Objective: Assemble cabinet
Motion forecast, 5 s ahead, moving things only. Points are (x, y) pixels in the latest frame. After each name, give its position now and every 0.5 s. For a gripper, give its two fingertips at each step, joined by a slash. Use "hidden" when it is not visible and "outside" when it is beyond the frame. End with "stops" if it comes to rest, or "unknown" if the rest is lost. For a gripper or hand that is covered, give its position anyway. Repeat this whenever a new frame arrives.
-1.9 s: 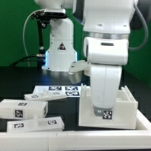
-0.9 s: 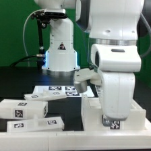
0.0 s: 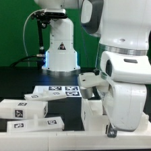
white cabinet door with handle: (35, 125) (35, 125) (35, 125) (35, 125) (35, 125) (35, 125) (36, 125) (36, 126) (35, 125) (39, 111) (46, 94)
gripper: (110, 133)/(107, 126) (108, 121)/(104, 107) (98, 103)/(109, 94) (63, 100)/(93, 95) (35, 99)/(74, 97) (14, 118)/(49, 116) (18, 119)/(54, 117) (16, 122)/(52, 121) (29, 122)/(40, 122) (33, 114)/(36, 113) (40, 90)/(43, 90)

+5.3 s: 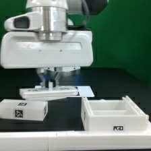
white cabinet door with handle: (49, 92) (67, 91) (86, 89) (96, 88) (101, 87) (106, 85) (109, 84) (109, 84) (109, 85) (109, 86) (109, 88)
gripper: (46, 88)/(48, 88) (71, 84)/(73, 84) (84, 86)/(86, 85) (93, 85)/(94, 85) (102, 81)/(102, 81) (103, 82)/(103, 82) (110, 80)/(109, 79) (110, 80)/(109, 80) (110, 81)/(109, 80) (111, 81)/(110, 81) (110, 83)/(110, 83)

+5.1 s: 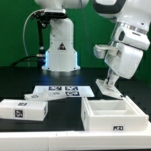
white cabinet door with handle: (109, 89) (110, 89) (110, 89) (110, 90) (111, 91) (113, 92) (115, 95) (117, 98) (119, 101) (121, 104) (122, 105)
gripper: (111, 85)/(110, 84) (112, 86)/(112, 85) (112, 86)/(112, 85) (113, 86)/(113, 85) (113, 87)/(112, 87) (113, 88)/(112, 87) (119, 93)/(118, 92) (120, 94)/(119, 93) (127, 100)/(126, 99) (127, 100)/(126, 99) (130, 105)/(123, 95)

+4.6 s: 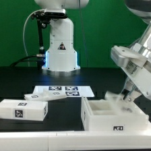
gripper: (127, 100)/(126, 99) (130, 106)/(123, 95) (132, 108)/(122, 93) (131, 108)/(121, 92) (90, 80)/(92, 68) (77, 84)/(82, 74) (54, 84)/(63, 75) (38, 83)/(55, 79) (36, 85)/(54, 80) (29, 86)/(52, 82) (30, 89)/(55, 87)

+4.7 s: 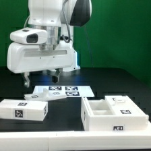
white cabinet door with handle: (46, 96) (46, 96) (46, 96) (46, 96) (53, 94) (63, 89) (72, 85) (83, 84) (88, 85) (91, 86) (90, 86)
gripper: (30, 86)/(52, 83) (30, 90)/(55, 87) (29, 95)/(54, 92) (33, 96)/(53, 93) (43, 95)/(45, 95) (66, 83)/(68, 82) (68, 82)/(69, 82) (87, 81)/(88, 81) (86, 82)/(87, 82) (93, 83)/(93, 83) (91, 83)/(90, 83)

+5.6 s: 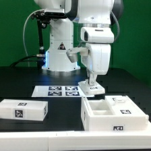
white cabinet door with handle: (91, 88) (91, 89) (91, 91) (92, 92) (92, 92) (91, 91) (92, 92) (92, 93) (96, 98) (96, 100) (100, 105)
gripper: (92, 84)/(91, 84) (91, 85)/(91, 85) (91, 88)/(91, 87) (93, 89)/(93, 88) (92, 88)/(92, 88) (92, 88)/(91, 87) (92, 89)/(92, 88) (93, 91)/(93, 90) (97, 94)/(96, 94) (97, 97)/(96, 96) (100, 102)/(99, 101)

